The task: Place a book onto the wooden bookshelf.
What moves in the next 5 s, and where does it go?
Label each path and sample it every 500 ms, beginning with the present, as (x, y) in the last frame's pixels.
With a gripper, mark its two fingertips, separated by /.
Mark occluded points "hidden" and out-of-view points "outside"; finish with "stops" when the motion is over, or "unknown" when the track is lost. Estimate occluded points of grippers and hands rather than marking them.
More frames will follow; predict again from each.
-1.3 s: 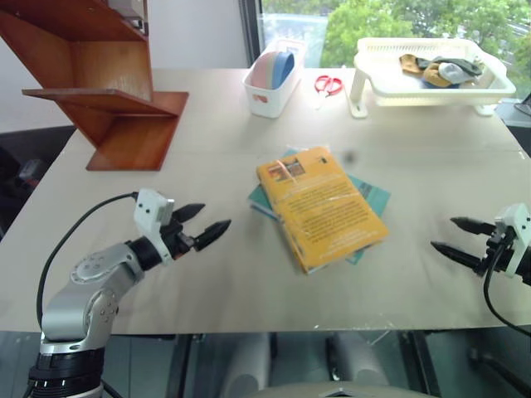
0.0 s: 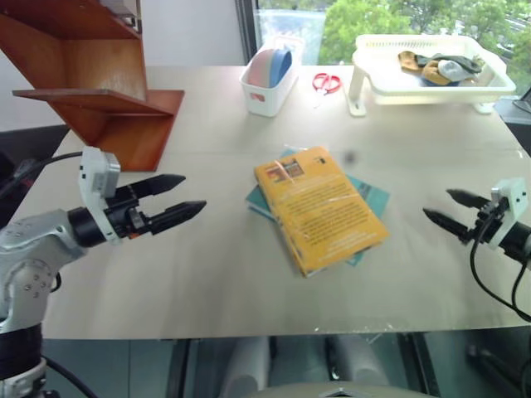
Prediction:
yellow book: (317, 206) (315, 208) (300, 223) (296, 227) (284, 231) (280, 232) (282, 232) (282, 234) (267, 172) (246, 62) (182, 9)
teal book: (319, 201) (318, 202) (307, 215) (304, 219) stops
left gripper: (185, 177)/(207, 202) (169, 181)/(180, 215) (164, 187)/(175, 221) (164, 188)/(175, 223) (170, 193)/(181, 225) (207, 221)/(220, 234) (229, 239)/(235, 239) (236, 249)/(241, 245) (215, 203)/(220, 198) (178, 85)/(182, 73) (121, 26)/(126, 11)
right gripper: (446, 190)/(422, 209) (397, 179)/(377, 197) (362, 193)/(349, 219) (358, 192)/(345, 221) (343, 194)/(334, 228) (397, 192)/(391, 231) (405, 186)/(402, 231) (409, 183)/(406, 229) (414, 164)/(415, 211) (468, 89)/(469, 116) (510, 38)/(508, 51)

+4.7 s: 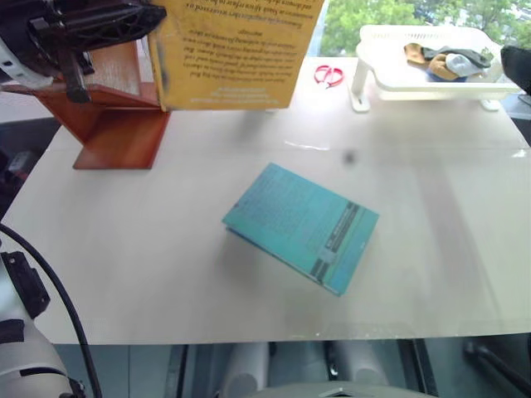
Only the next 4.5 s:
yellow book: (238, 17) (145, 4) (106, 31) (85, 59) (87, 70) (90, 71) (90, 73) (88, 73) (83, 73) (84, 77)
left gripper: (163, 27)/(166, 12) (93, 25)/(100, 10) (69, 46)/(69, 28) (52, 67)/(48, 51) (63, 57)/(66, 55) (99, 26)/(118, 65) (182, 33)/(212, 90) (173, 68)/(219, 75) (158, 63)/(205, 69) (193, 155)/(228, 167)
right gripper: (503, 47)/(501, 60) (514, 32)/(512, 45) (507, 32)/(504, 45) (503, 33)/(500, 47) (498, 35)/(497, 48) (492, 38)/(491, 50) (487, 36)/(486, 49) (503, 39)/(502, 52) (501, 51)/(501, 64) (455, 152)/(448, 178)

